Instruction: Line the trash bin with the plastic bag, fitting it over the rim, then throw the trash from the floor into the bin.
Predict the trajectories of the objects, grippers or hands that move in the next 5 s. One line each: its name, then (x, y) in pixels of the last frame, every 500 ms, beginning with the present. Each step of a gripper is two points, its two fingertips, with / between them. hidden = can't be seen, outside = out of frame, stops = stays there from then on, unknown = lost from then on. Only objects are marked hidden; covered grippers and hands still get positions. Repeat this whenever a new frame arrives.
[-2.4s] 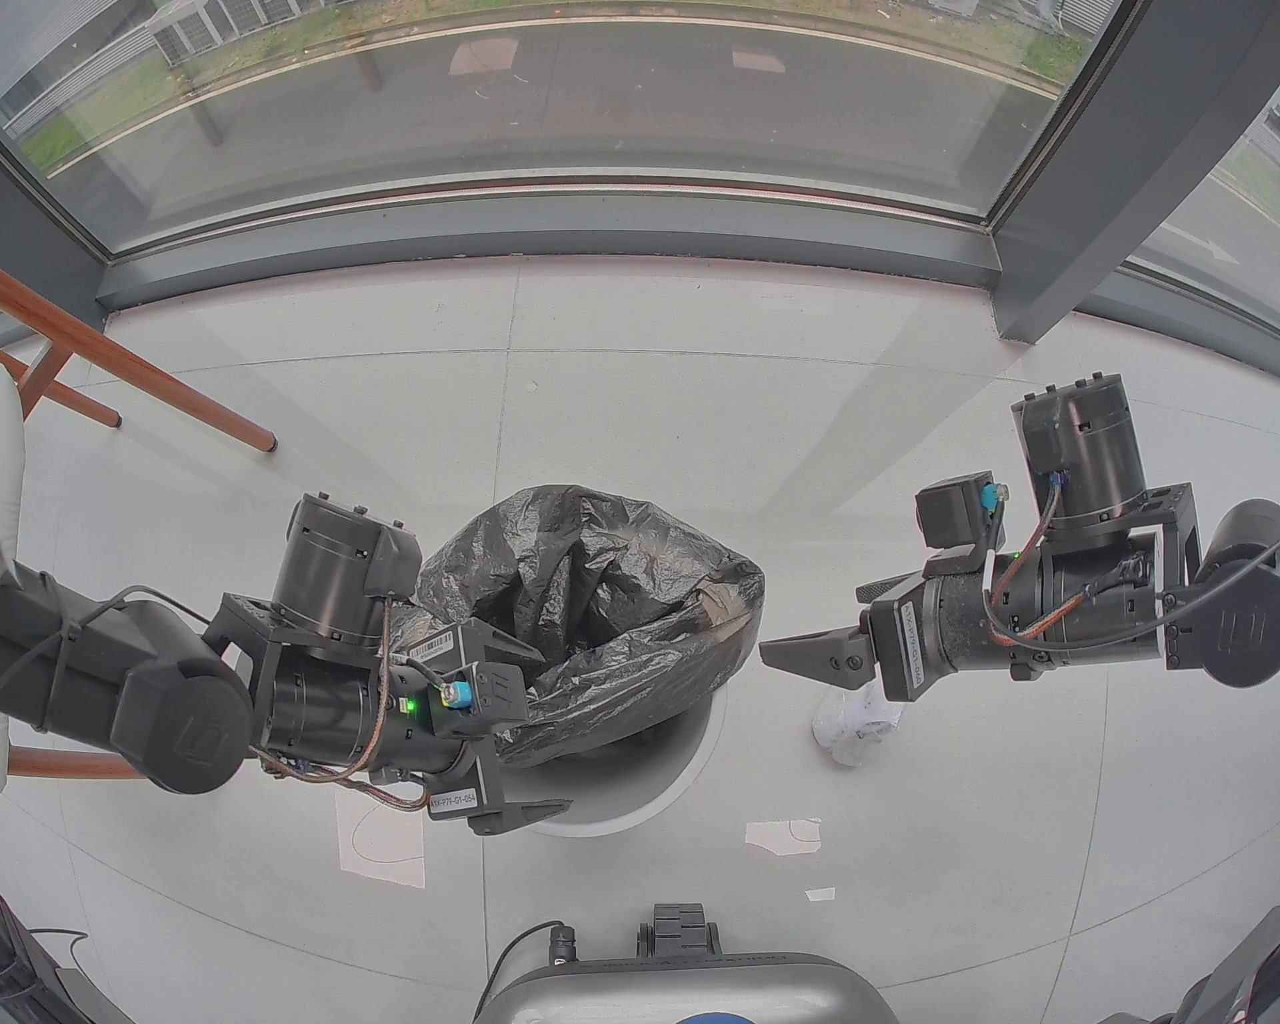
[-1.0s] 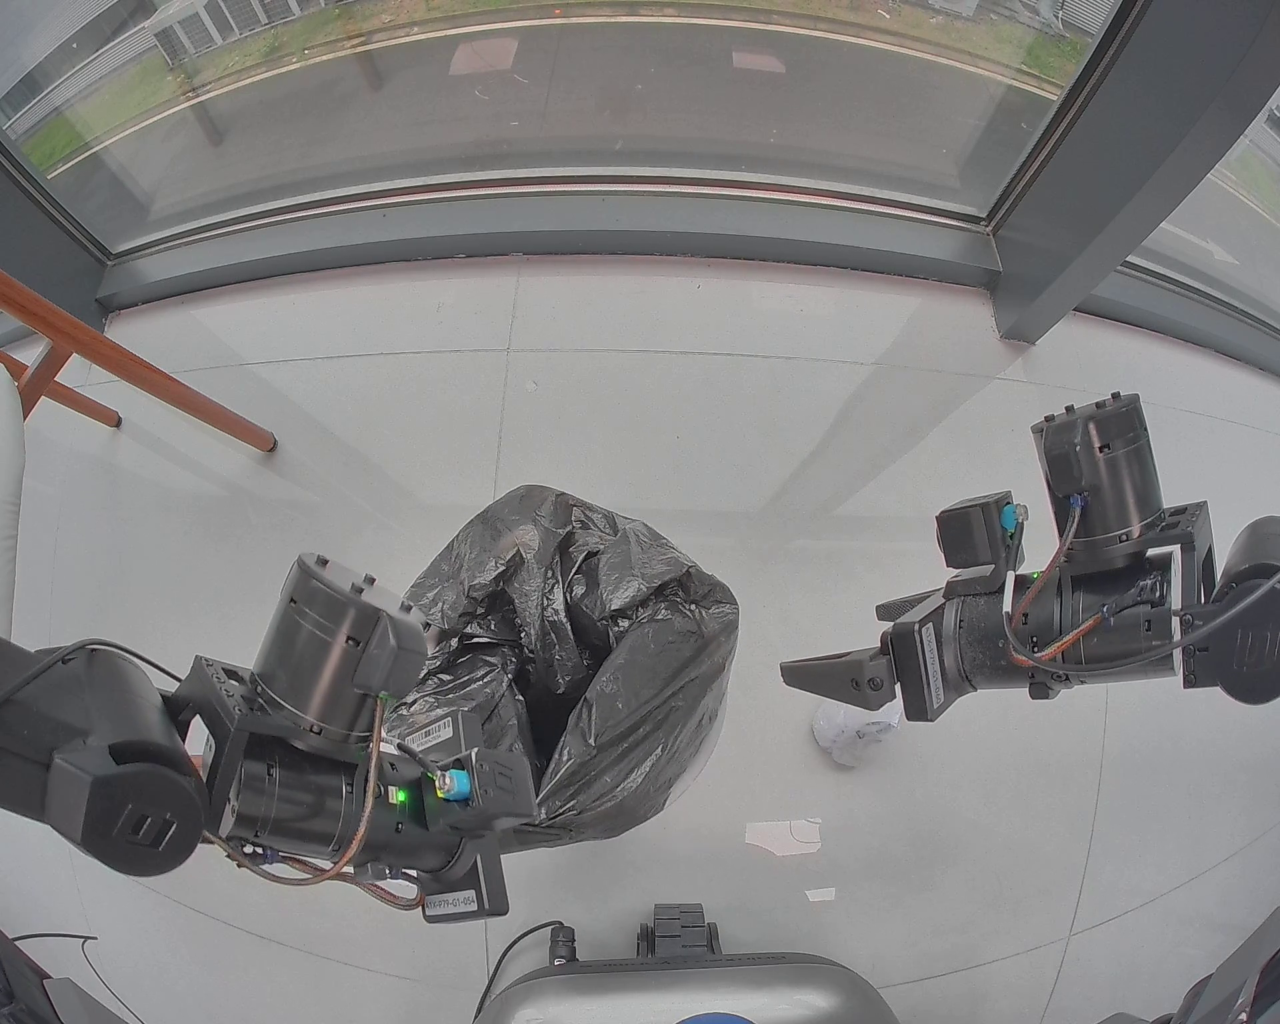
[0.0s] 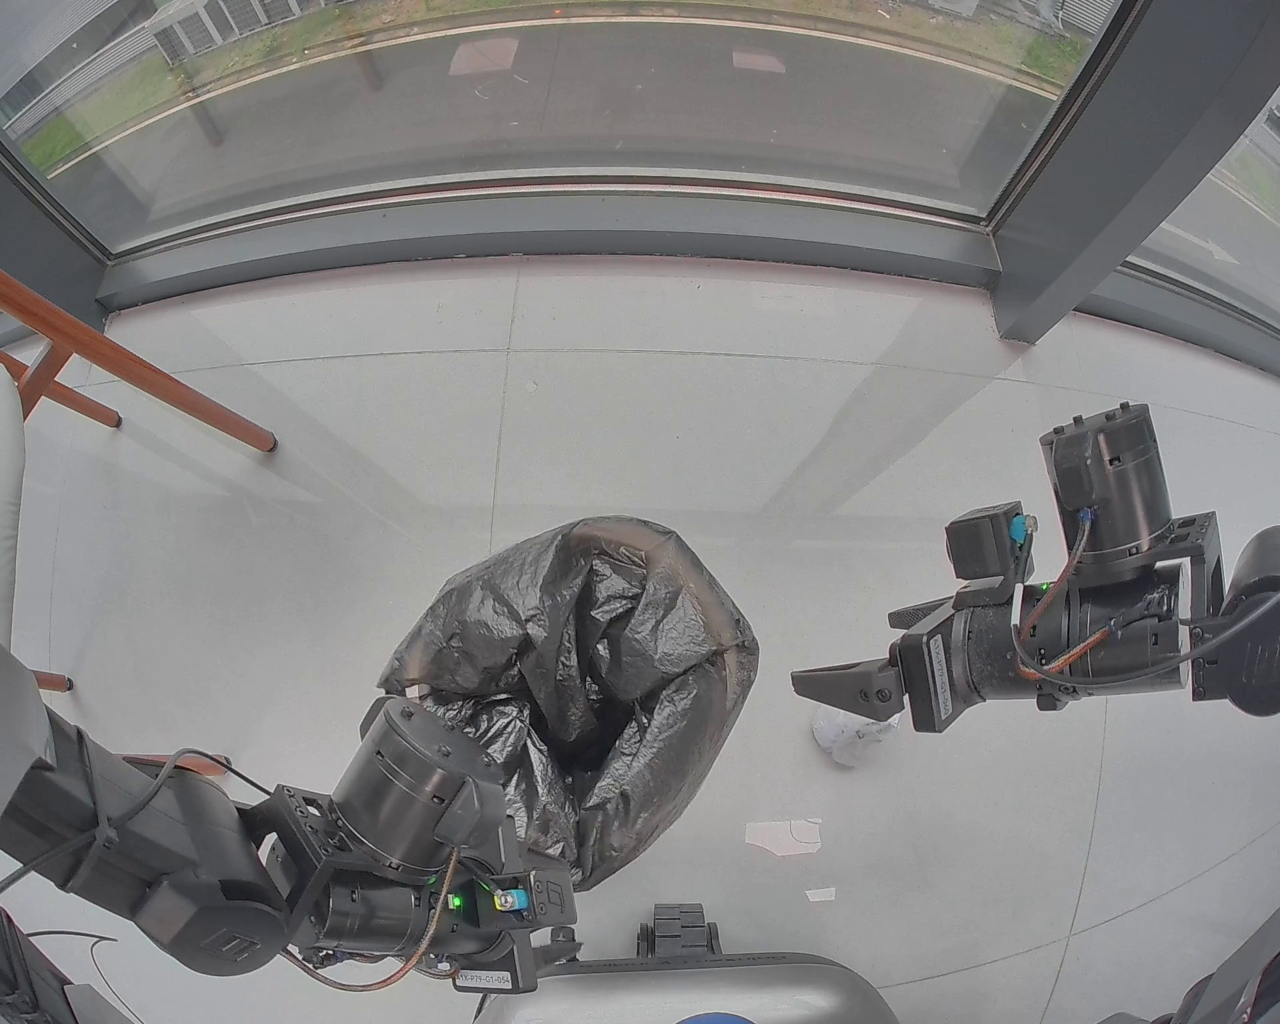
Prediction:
robot's left gripper: (564, 881)/(572, 937) (552, 709)/(599, 842) (536, 548)/(601, 681) (489, 511)/(545, 634) (508, 447)/(572, 559) (494, 437)/(564, 544) (365, 445)/(477, 526) (292, 412)/(401, 450) (297, 477)/(405, 520) (359, 462)/(466, 503) (371, 517)/(479, 573)
robot's right gripper: (798, 678)/(893, 621) (791, 688)/(887, 630) (793, 695)/(889, 635) (796, 699)/(892, 637) (803, 706)/(900, 643) (842, 684)/(936, 631) (909, 653)/(993, 626) (886, 631)/(966, 619) (960, 604)/(1035, 605) (1044, 621)/(1109, 629) (1027, 661)/(1086, 664)

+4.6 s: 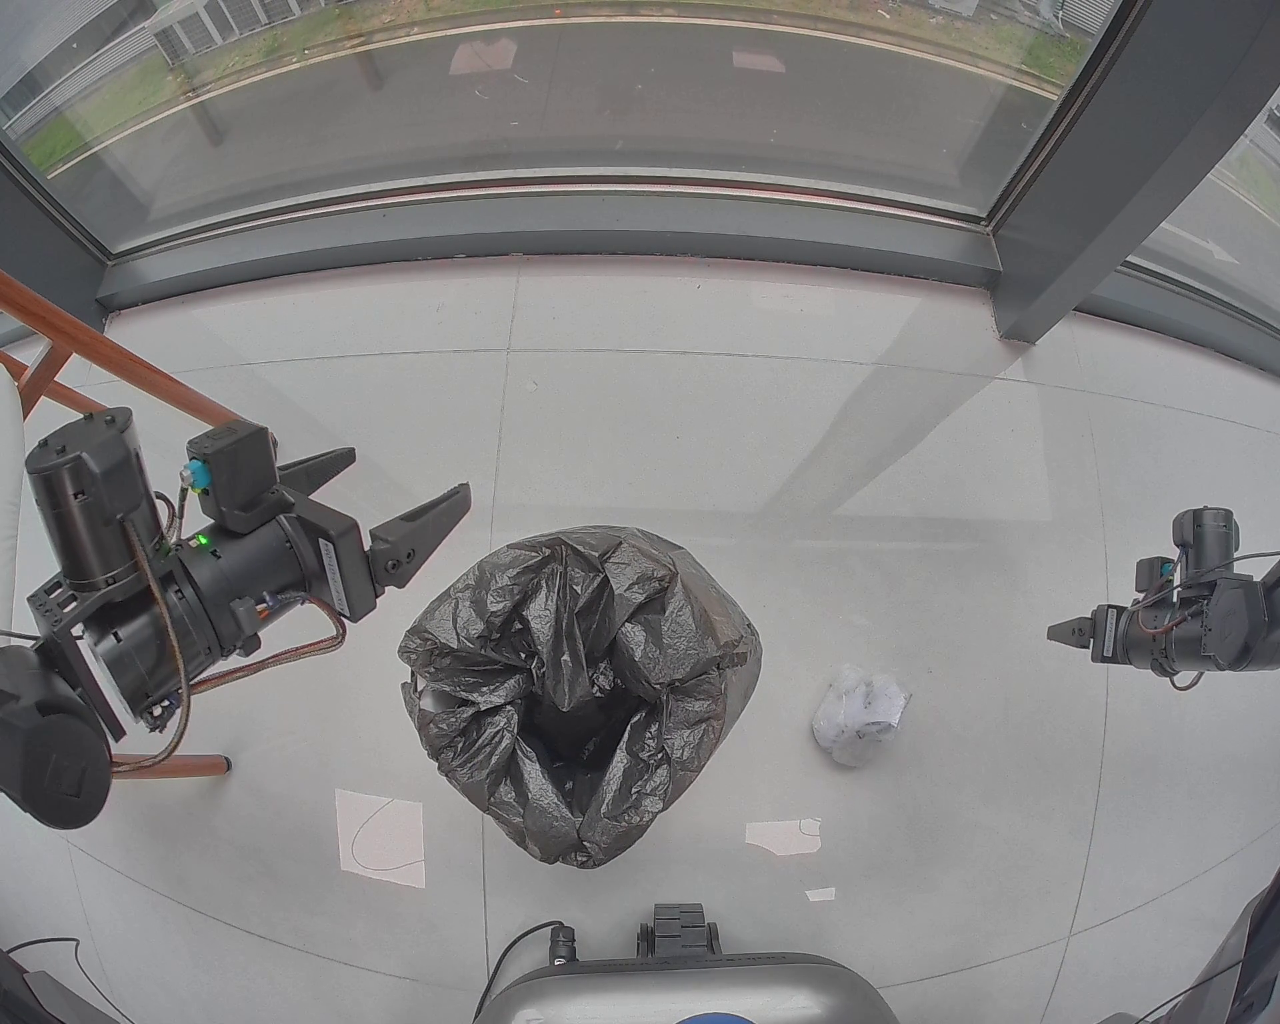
black plastic bag: (580, 690) (580, 690) (580, 690) (582, 606) (582, 540) (582, 517) stops
crumpled white trash: (858, 716) (858, 716) (858, 716) (860, 656) (857, 607) (857, 589) (858, 592) (869, 532) (880, 472) (742, 478) (596, 502)
robot's left gripper: (356, 461)/(466, 497) (368, 519)/(476, 575) (348, 528)/(459, 562) (348, 519)/(465, 551) (348, 484)/(463, 493) (358, 467)/(474, 481) (358, 464)/(474, 478) (357, 455)/(473, 467) (315, 441)/(426, 449) (189, 465)/(288, 465) (135, 478)/(232, 484)
robot's right gripper: (1052, 631)/(1115, 639) (1013, 651)/(1073, 651) (946, 667)/(1009, 660) (902, 649)/(969, 636) (837, 561)/(908, 547) (863, 548)/(931, 540) (837, 580)/(906, 569) (862, 569)/(880, 566) (907, 471)/(914, 470) (740, 432)/(750, 429) (572, 495)/(589, 487)

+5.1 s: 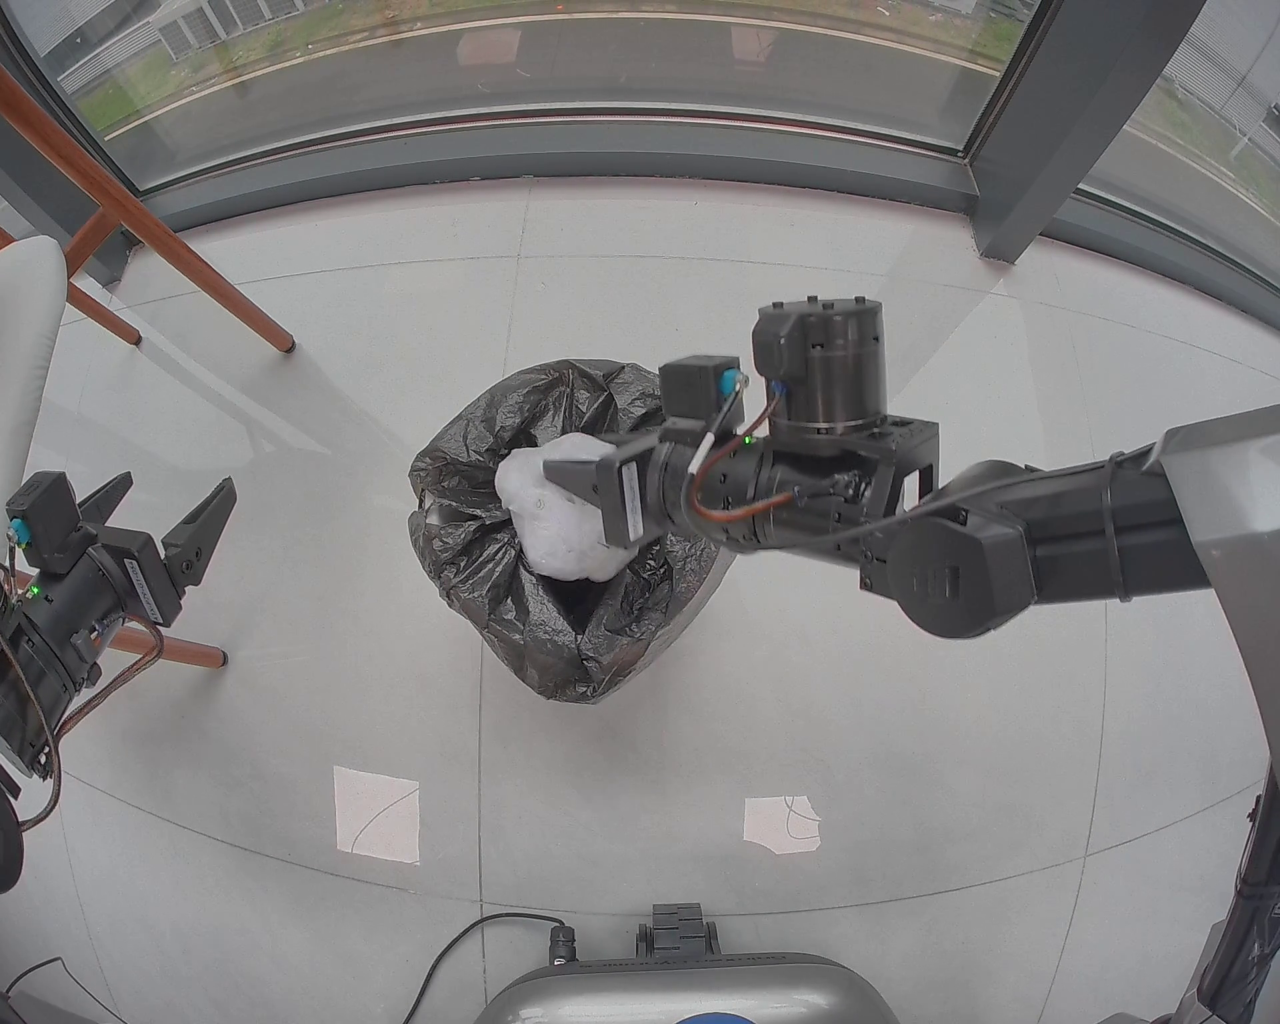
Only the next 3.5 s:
crumpled white trash: (572, 506) (586, 544) stops
robot's left gripper: (132, 483)/(229, 489) (121, 499)/(218, 508) (97, 562)/(190, 571) (80, 745)/(173, 790) (78, 854)/(170, 900) (99, 862)/(208, 959) (40, 850)/(128, 886) unknown
robot's right gripper: (549, 467)/(594, 449) (716, 252)/(823, 252) (1116, 377)/(1176, 377) (1221, 733)/(1276, 684) (1202, 851)/(1269, 808) stops

